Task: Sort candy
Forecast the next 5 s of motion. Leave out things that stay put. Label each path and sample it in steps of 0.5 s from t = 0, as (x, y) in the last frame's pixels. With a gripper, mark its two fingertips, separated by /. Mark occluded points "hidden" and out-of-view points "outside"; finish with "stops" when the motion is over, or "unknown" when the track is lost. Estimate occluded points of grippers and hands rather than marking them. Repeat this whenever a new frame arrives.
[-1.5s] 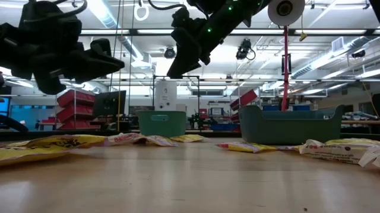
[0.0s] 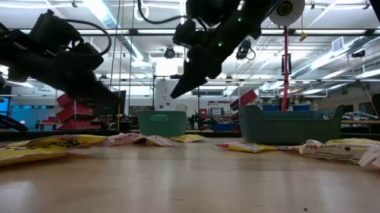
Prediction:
robot's left gripper: (121, 103)/(119, 100) (128, 93)/(126, 91) (118, 104)/(113, 104) (123, 100)/(120, 99) (115, 114)/(112, 111) (110, 131)/(104, 127) (116, 133)/(112, 129) (117, 131)/(115, 128) (118, 134)/(116, 133) (118, 145)/(118, 145) (117, 145)/(117, 145)
robot's right gripper: (172, 96)/(172, 96) (168, 94)/(170, 95) (170, 115)/(171, 115) (170, 128)/(171, 125) (169, 133)/(170, 129) (169, 130)/(172, 126) (167, 127)/(171, 124) (166, 125)/(169, 122) (166, 125)/(170, 122) (165, 124)/(168, 121) (163, 122)/(167, 119)

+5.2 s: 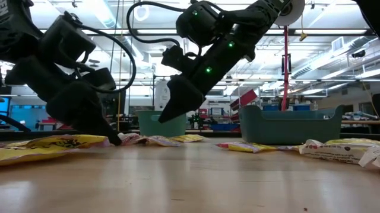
white and red candy packet: (127, 140) (135, 112) (143, 84) (146, 81) (149, 78) (152, 76) (198, 68) (253, 74) (276, 92) (275, 109) hidden
robot's left gripper: (117, 145)/(117, 145) (127, 131)/(127, 131) (143, 86)/(142, 86) (146, 83)/(145, 82) (146, 83)/(145, 82) (145, 93)/(141, 83) (140, 102)/(135, 93) (147, 82)/(142, 71) (152, 68)/(148, 58) (131, 96)/(130, 92) (126, 105)/(123, 106)
robot's right gripper: (161, 120)/(165, 117) (158, 99)/(160, 96) (154, 86)/(152, 78) (156, 84)/(153, 74) (155, 80)/(155, 79) (157, 75)/(157, 75) (200, 66)/(200, 66) (261, 67)/(261, 67) (284, 101)/(284, 101) (276, 113)/(276, 112) (270, 111)/(270, 111)

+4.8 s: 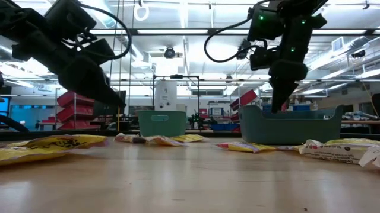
white candy packet: (128, 138) (129, 138) (130, 137) (131, 137) (130, 137) (132, 134) (142, 106) (148, 60) (152, 11) (157, 4) (164, 5)
robot's left gripper: (124, 106)/(123, 106) (126, 109)/(122, 113) (125, 129)/(121, 133) (123, 137)/(119, 141) (121, 139)/(119, 141) (122, 138)/(120, 139) (136, 110)/(135, 111) (152, 66)/(151, 65) (152, 17)/(151, 14) (159, 3)/outside (165, 6)/(165, 3)
robot's right gripper: (274, 112)/(274, 112) (260, 108)/(260, 108) (258, 107)/(258, 107) (254, 106)/(255, 106) (254, 105)/(254, 105) (242, 98)/(243, 98) (206, 52)/(207, 55) (197, 32)/(198, 34) outside outside outside

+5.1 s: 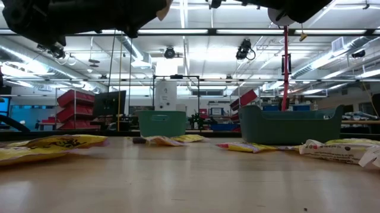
white candy packet: (165, 6) (174, 5) (179, 4) (179, 5) (179, 5) (182, 7) (200, 21) (238, 51) (269, 81) (282, 102) hidden
robot's left gripper: (166, 8)/(166, 5) (179, 6)/(179, 3) (179, 6)/(180, 3) (180, 6)/(180, 3) (180, 9)/(180, 5) (180, 14)/(181, 8) (178, 39)/(182, 32) (177, 43)/(181, 37) (177, 41)/(182, 35) (176, 42)/(181, 38) (176, 42)/(181, 39)
robot's right gripper: outside outside outside outside outside outside (191, 1)/(191, 1) (228, 27)/(228, 28) (260, 76)/(260, 76) (268, 92)/(269, 92) (267, 92)/(270, 93)

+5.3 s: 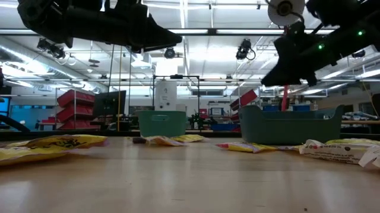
small dark brown candy: (140, 140) (140, 140) (140, 140) (140, 140) (140, 140) (140, 140) (140, 140) (140, 140) (139, 140) (141, 140) (143, 123)
robot's left gripper: (176, 43)/(181, 40) (156, 73)/(153, 76) (137, 99)/(128, 103) (138, 108)/(132, 113) (134, 116)/(128, 119) (138, 121)/(133, 125) (134, 137)/(130, 143) (133, 140)/(130, 144) (131, 142)/(130, 143) (133, 142)/(133, 142) (132, 131)/(132, 131)
robot's right gripper: (261, 83)/(265, 85) (246, 40)/(248, 43) (243, 39)/(246, 41) (240, 43)/(243, 45) stops

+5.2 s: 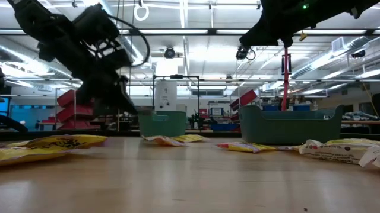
small dark brown candy: (144, 112) (159, 62) (161, 60) (158, 89) (155, 103) (155, 103) hidden hidden hidden hidden hidden
robot's left gripper: (137, 114)/(136, 114) (152, 65)/(152, 66) (156, 58)/(156, 58) (153, 92)/(153, 92) (148, 103)/(148, 103) (148, 103)/(149, 103) (149, 102)/(150, 102) (157, 69)/(157, 68) (142, 70)/(139, 69) (139, 86)/(135, 86) (133, 100)/(130, 101)
robot's right gripper: (240, 42)/(243, 44) (240, 42)/(243, 44) (240, 42)/(243, 44) (240, 42)/(243, 44) (240, 42)/(243, 44) (240, 42)/(243, 44) (240, 41)/(243, 43) (238, 28)/(241, 31) (212, 17)/(215, 19) (174, 29)/(178, 31) (164, 74)/(170, 73)

